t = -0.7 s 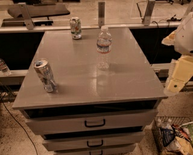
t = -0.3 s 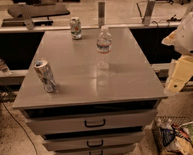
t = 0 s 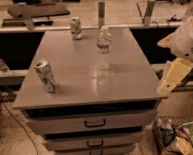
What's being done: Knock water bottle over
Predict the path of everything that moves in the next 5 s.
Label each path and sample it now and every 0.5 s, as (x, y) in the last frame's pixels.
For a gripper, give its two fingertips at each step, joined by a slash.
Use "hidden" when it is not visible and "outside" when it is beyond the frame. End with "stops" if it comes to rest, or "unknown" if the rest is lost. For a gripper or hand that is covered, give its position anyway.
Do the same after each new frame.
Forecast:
clear plastic water bottle: (104, 49) (104, 49) (104, 49) (104, 49) (104, 49) (104, 46) (105, 39) (105, 30) (99, 39) (94, 53) (95, 58)
robot gripper with yellow fingers: (160, 92)/(158, 44) (142, 86)/(145, 44) (125, 77)/(131, 41) (110, 69)/(117, 39) (98, 64)/(106, 40) (99, 53)/(103, 40) (100, 45)/(101, 34) (101, 38)/(101, 26) (98, 47)/(95, 35) (95, 61)/(90, 49) (96, 67)/(91, 55)

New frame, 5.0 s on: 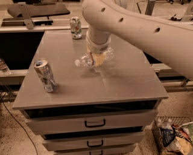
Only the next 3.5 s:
clear plastic water bottle: (95, 58) (97, 60) (99, 61) (100, 63) (99, 61) (97, 59) (99, 61) (100, 61)
robot gripper with yellow fingers: (96, 67)/(91, 55) (101, 70)/(90, 54) (109, 74)/(85, 46) (111, 73)/(88, 42) (124, 73)/(103, 44) (141, 72)/(123, 44) (149, 64)/(137, 32) (142, 54)/(132, 19)

